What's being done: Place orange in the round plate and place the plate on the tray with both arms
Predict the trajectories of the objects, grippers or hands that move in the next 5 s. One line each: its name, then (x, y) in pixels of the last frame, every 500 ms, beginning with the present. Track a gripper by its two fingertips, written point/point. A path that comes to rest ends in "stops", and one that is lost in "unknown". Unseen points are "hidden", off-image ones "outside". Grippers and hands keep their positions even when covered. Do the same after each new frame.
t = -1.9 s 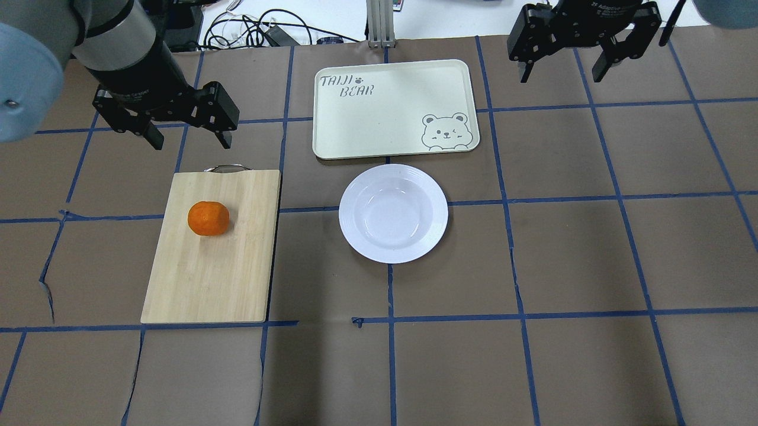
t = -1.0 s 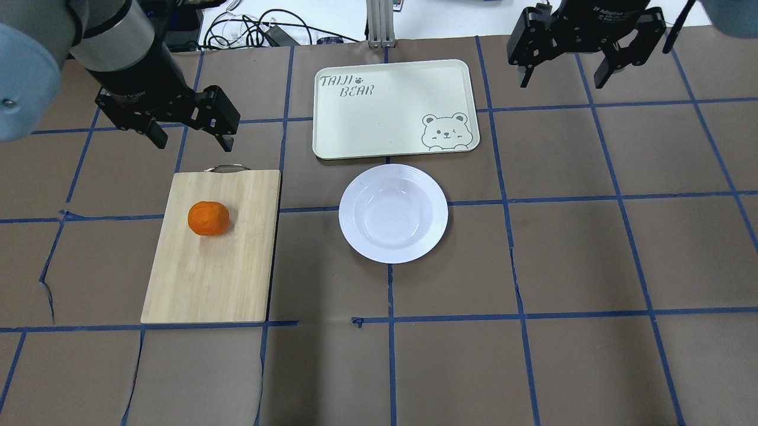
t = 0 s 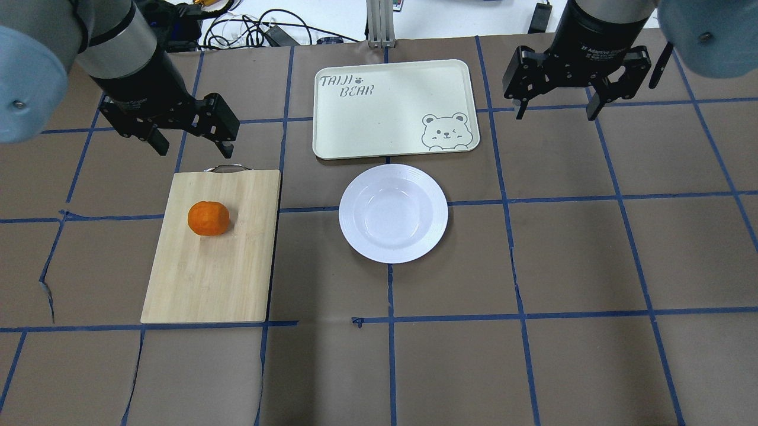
orange: (208, 218) (208, 218) (208, 218) (208, 218) (208, 218) (208, 218) (208, 218) (208, 218) (207, 218) (206, 219) (232, 204)
robot's left gripper: (168, 151)/(227, 153) (170, 157)/(228, 158) (170, 156)/(228, 157) (170, 156)/(228, 157) (170, 156)/(228, 156) (172, 156)/(229, 156) (158, 154)/(211, 147) (146, 190)/(194, 181) (163, 222)/(206, 211) (184, 222)/(223, 209) (194, 215)/(223, 206)

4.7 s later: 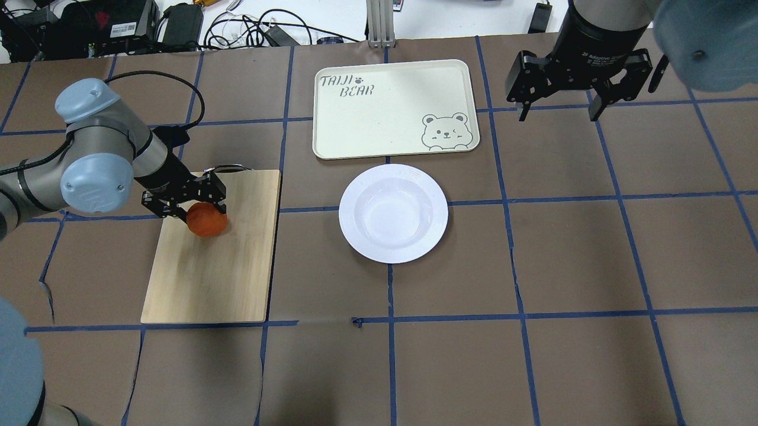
orange: (206, 219) (247, 196) (291, 176) (362, 191) (386, 196) (398, 195) (398, 195) (398, 195) (398, 195) (395, 195) (389, 203)
robot's left gripper: (188, 220)/(224, 209) (202, 205)/(231, 195) (287, 181)/(316, 165) (350, 201)/(378, 183) (369, 202)/(398, 185) (356, 194)/(395, 175) (296, 153)/(340, 144) (247, 133)/(294, 125) (200, 136)/(249, 128) (181, 150)/(231, 140) (173, 153)/(226, 143)
robot's right gripper: (523, 116)/(588, 116) (524, 117)/(589, 118) (524, 118)/(590, 119) (524, 119)/(590, 119) (523, 116)/(588, 116) (520, 122)/(581, 125) (461, 152)/(508, 163) (427, 186)/(463, 199) (415, 193)/(448, 207) (413, 199)/(445, 214) (410, 207)/(439, 221)

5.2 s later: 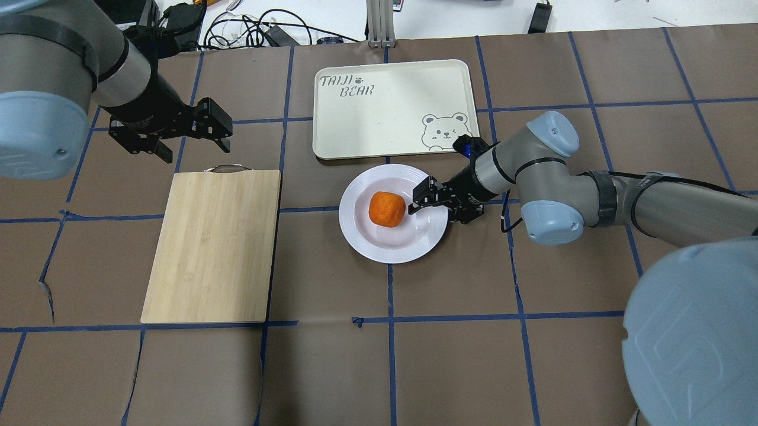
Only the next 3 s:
orange: (386, 208) (386, 202) (390, 167) (394, 111) (394, 96) stops
white round plate: (393, 213) (392, 211) (393, 179) (395, 122) (395, 104) stops
robot's right gripper: (411, 209)/(437, 221) (420, 213)/(427, 216) (429, 184)/(431, 185) (427, 121)/(429, 123) (424, 111)/(427, 112) (426, 92)/(447, 102) (465, 63)/(507, 70)

